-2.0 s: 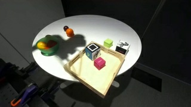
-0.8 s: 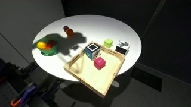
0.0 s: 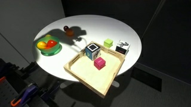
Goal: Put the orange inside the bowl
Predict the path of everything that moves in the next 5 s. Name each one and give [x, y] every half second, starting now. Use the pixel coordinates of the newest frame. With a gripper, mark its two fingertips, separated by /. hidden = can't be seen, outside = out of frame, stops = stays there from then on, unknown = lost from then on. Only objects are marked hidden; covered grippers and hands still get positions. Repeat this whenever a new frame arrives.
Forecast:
gripper: outside outside outside outside [73, 1]/[63, 0] [72, 4]/[63, 4] [72, 11]/[63, 10] [74, 17]/[66, 16] [74, 20]/[66, 19] [73, 21]/[65, 20] [73, 22]/[65, 20]

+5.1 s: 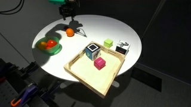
orange: [70, 32] [70, 32] [70, 32] [70, 32] [70, 32] [70, 32] [70, 32] [70, 32] [69, 33] [67, 32] [62, 30]
gripper: [73, 22]/[65, 20] [72, 23]/[65, 21] [71, 25]/[63, 24] [72, 26]/[64, 25] [74, 27]/[66, 26] [73, 28]/[65, 27] [73, 30]/[65, 29] [73, 32]/[66, 30] [73, 32]/[67, 31] [71, 30]/[65, 29] [66, 27]/[59, 27]

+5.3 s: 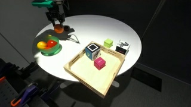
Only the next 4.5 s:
orange: [59, 29] [52, 30] [48, 34] [48, 38] [49, 41] [49, 43] stops
gripper: [62, 28]/[55, 27] [55, 29]/[48, 28] [51, 33]/[43, 32] [51, 39]/[43, 38] [52, 42]/[43, 40] [52, 40]/[42, 38] [51, 32]/[40, 31] [46, 27]/[35, 26] stops

